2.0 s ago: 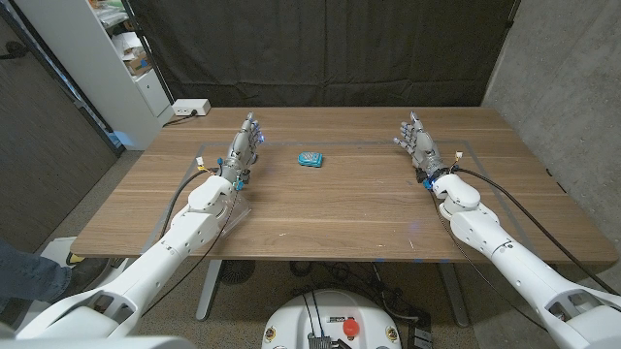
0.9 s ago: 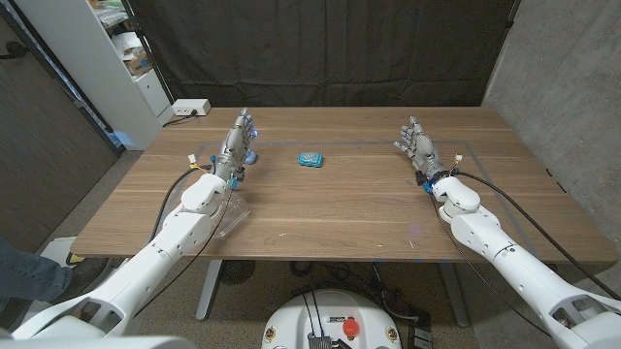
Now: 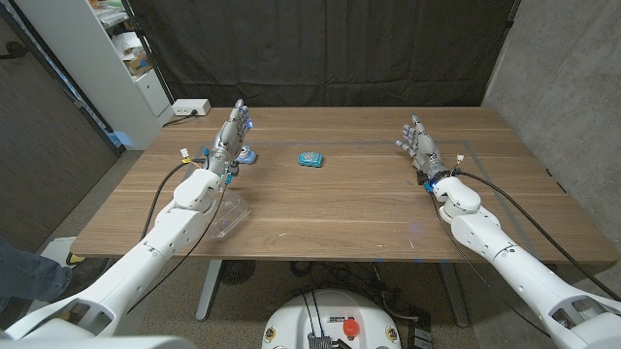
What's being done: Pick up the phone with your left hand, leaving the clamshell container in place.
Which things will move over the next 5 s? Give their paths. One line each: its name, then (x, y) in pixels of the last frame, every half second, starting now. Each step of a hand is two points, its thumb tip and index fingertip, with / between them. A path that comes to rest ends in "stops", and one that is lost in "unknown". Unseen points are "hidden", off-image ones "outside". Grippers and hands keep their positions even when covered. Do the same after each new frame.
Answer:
left robot hand: (241, 100)/(246, 108) (236, 96)/(241, 102) (237, 94)/(240, 98) (239, 92)/(238, 94) (243, 92)/(239, 91) (251, 93)/(244, 87) (259, 95)/(249, 85) (266, 98)/(254, 85) (276, 103)/(265, 88) (285, 109)/(273, 92) (293, 116)/(281, 95)

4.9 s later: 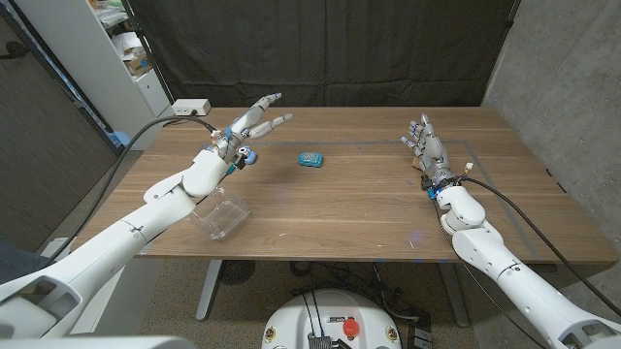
left robot hand: (292, 115)/(280, 95) (297, 120)/(285, 96) (301, 127)/(290, 100) (303, 133)/(294, 103) (305, 138)/(296, 106) (307, 142)/(299, 109) (309, 147)/(304, 114) (308, 152)/(308, 120) (307, 155)/(310, 124) (308, 159)/(312, 128) (310, 162)/(313, 131)

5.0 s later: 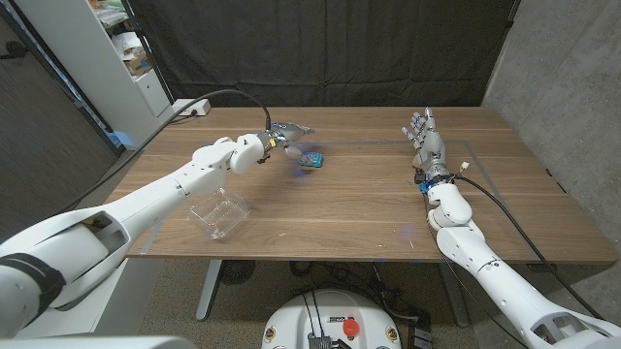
left robot hand: (310, 162)/(313, 131) (309, 164)/(314, 134) (309, 166)/(314, 138) (309, 168)/(314, 141) (311, 170)/(315, 144) (314, 170)/(318, 148) (311, 167)/(315, 151) (310, 167)/(314, 151) (308, 165)/(312, 150) (306, 164)/(310, 148) (306, 156)/(310, 140)

